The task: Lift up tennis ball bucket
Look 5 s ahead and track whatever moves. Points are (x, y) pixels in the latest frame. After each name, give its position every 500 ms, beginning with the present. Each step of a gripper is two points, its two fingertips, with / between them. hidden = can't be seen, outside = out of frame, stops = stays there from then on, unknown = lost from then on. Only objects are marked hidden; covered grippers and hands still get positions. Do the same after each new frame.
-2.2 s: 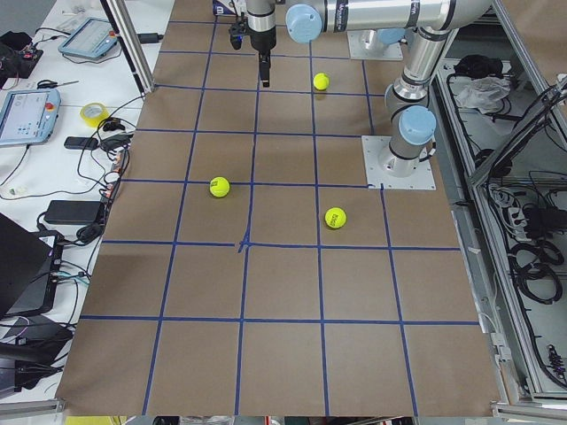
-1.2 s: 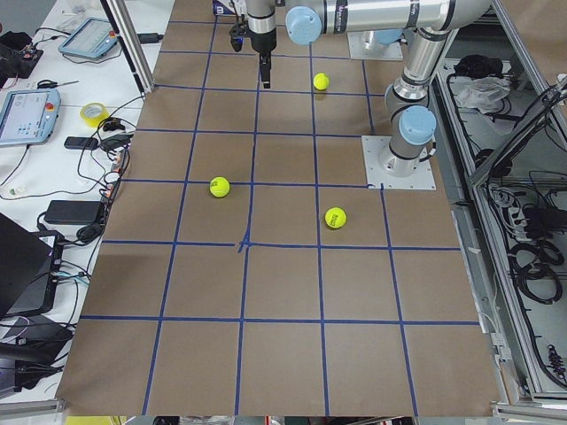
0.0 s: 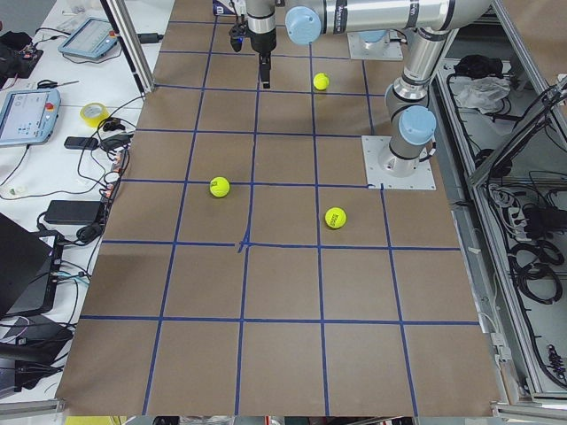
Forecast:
white and blue tennis ball can: (226, 7) (226, 7) (226, 7) (226, 7) (224, 4) (222, 18) (219, 42) (220, 65) (237, 84) (250, 99) (252, 102)
robot's left gripper: (267, 89)/(267, 71) (267, 89)/(267, 71) (266, 89)/(266, 71) (267, 89)/(267, 71) (266, 89)/(266, 71) (263, 97)/(261, 78) (261, 108)/(257, 88) (261, 114)/(259, 93) (262, 118)/(259, 98) stops
robot's right gripper: outside (229, 11)/(230, 1) (232, 17)/(232, 7) (232, 16)/(232, 7) (232, 9)/(232, 2) (228, 23)/(223, 17) (228, 51)/(217, 46) (237, 73)/(222, 69) (255, 92)/(239, 91) (262, 101)/(246, 101) (265, 104)/(245, 103)

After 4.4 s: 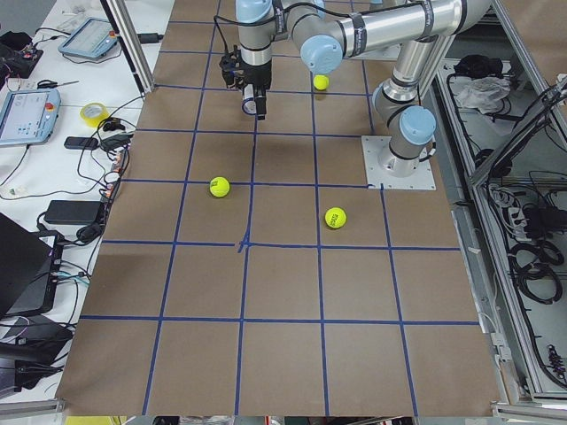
robot's left gripper: (261, 120)/(259, 99) (261, 121)/(258, 100) (260, 120)/(258, 99) (259, 119)/(256, 96) (252, 117)/(249, 93) (250, 119)/(248, 95) (251, 119)/(250, 96) (256, 116)/(254, 94) (257, 117)/(255, 95) (257, 111)/(257, 98) (243, 102)/(243, 96)
robot's right gripper: (261, 99)/(245, 99) (265, 104)/(246, 104) (264, 96)/(243, 96) (255, 61)/(233, 58) (257, 17)/(237, 11) outside outside outside stops

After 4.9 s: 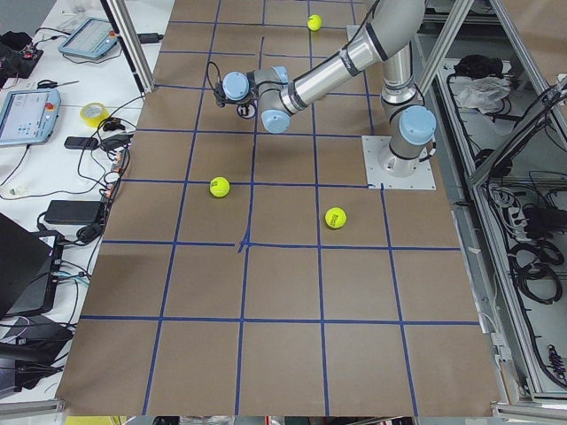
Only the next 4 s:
white and blue tennis ball can: (245, 102) (233, 98) (222, 94) (216, 93) stops
robot's left gripper: (248, 104)/(247, 98) (226, 85)/(225, 84) (215, 76)/(215, 76) (217, 73)/(217, 73) (219, 74)/(219, 74) (220, 76)/(223, 66) (220, 64)/(224, 48) (223, 62)/(228, 45) (242, 74)/(246, 56)

